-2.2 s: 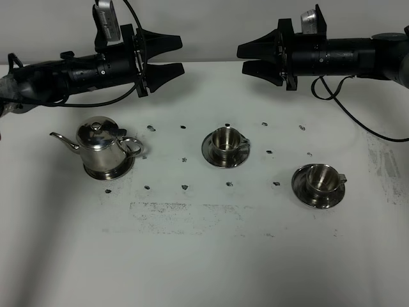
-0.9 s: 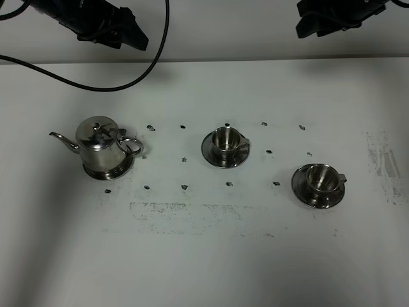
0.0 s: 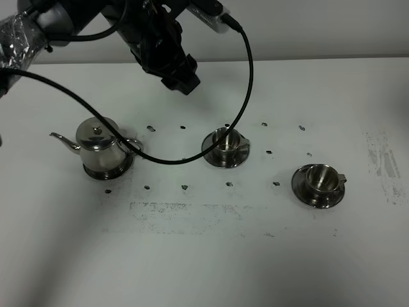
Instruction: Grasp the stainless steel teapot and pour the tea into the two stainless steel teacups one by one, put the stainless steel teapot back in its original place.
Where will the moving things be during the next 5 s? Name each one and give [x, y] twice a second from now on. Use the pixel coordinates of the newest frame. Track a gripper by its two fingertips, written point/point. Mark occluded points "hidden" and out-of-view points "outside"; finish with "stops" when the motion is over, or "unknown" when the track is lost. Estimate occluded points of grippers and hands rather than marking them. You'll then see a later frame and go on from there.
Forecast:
left gripper: [187, 93]/[196, 72] [161, 130]/[171, 110] [137, 144]/[149, 123] [128, 146]/[140, 127] [127, 150]/[139, 132] [128, 154]/[139, 138] [127, 155]/[137, 139] [126, 155]/[135, 140] [120, 156]/[130, 139] [113, 161]/[124, 143] [116, 167]/[126, 151]

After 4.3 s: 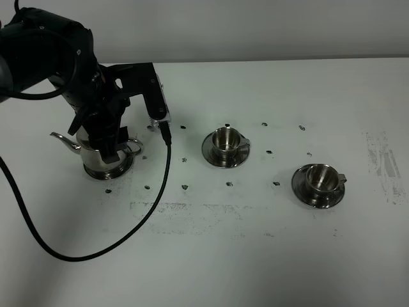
stainless steel teapot: [102, 146] [100, 148] [98, 150] [97, 152] stops
round steel teapot saucer: [108, 161] [107, 162] [105, 164] [104, 166] [103, 166] [103, 167] [103, 167] [103, 167] hidden [102, 167] [100, 167]
left gripper: [112, 159]/[123, 140] [115, 165]/[125, 148] [118, 170]/[127, 156] [121, 176]/[130, 164] [125, 179]/[136, 166] [124, 199]/[138, 188] [136, 196]/[144, 184] [132, 194]/[140, 184] [119, 197]/[125, 187] [105, 200]/[111, 190] [94, 199]/[98, 189]

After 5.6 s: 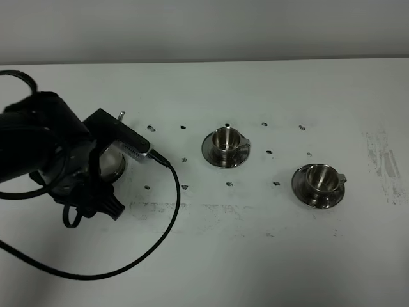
stainless steel teapot: [96, 153] [96, 153] [96, 153] [96, 153] [96, 153] [96, 153] [96, 153] [98, 151] [99, 147] [102, 142] [150, 117]
left gripper: [93, 205]/[89, 193] [77, 179]/[59, 172] [77, 175]/[65, 168] [81, 176]/[68, 169] [84, 177]/[70, 169] [87, 178]/[73, 170] [86, 177]/[74, 170] [83, 174]/[75, 169] [83, 170]/[76, 166] [86, 166]/[80, 162] [130, 140]/[124, 135]

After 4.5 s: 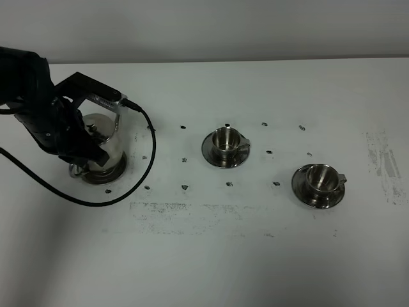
stainless steel teapot: [100, 143] [148, 118] [196, 94] [237, 94] [277, 102] [282, 109] [281, 118] [280, 122] [279, 123] stops
left gripper: [84, 167]/[78, 163] [128, 141]/[122, 137] [173, 114]/[167, 110] [214, 110]/[209, 105] [254, 113]/[251, 107] [257, 114]/[256, 108] [255, 116]/[256, 110] [254, 118]/[255, 112] [252, 116]/[254, 110] stops

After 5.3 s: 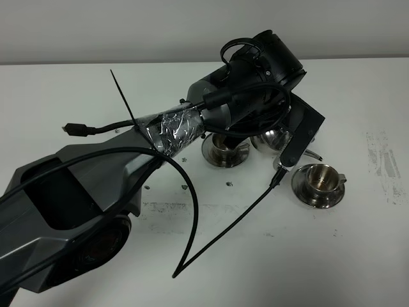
stainless steel teapot: [279, 126] [278, 126] [277, 126] [280, 126] [282, 123] [287, 120] [289, 118] [292, 118] [293, 120] [291, 123] [293, 125]
left gripper: [254, 113]/[257, 107] [254, 111]/[257, 106] [254, 109]/[257, 104] [258, 107]/[261, 102] [262, 103]/[265, 98] [268, 98]/[271, 93] [271, 96]/[275, 91] [274, 95]/[278, 90] [275, 97]/[278, 92] [271, 103]/[275, 98] [269, 108]/[273, 103]

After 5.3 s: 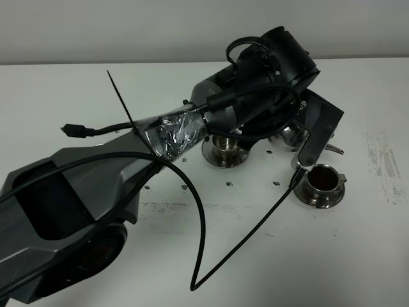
stainless steel teapot: [295, 124] [277, 153] [266, 182] [264, 192] [252, 173] [228, 139] [172, 89] [173, 96] [174, 98] [176, 96] [179, 95]
left gripper: [269, 112]/[272, 107] [250, 153]/[251, 148] [241, 188]/[240, 183] [242, 200]/[240, 194] [230, 182]/[228, 176] [205, 150]/[203, 144] [147, 99]/[146, 93] [146, 97]/[146, 92] [147, 93]/[149, 87] [151, 88]/[152, 83] [154, 83]/[156, 78]

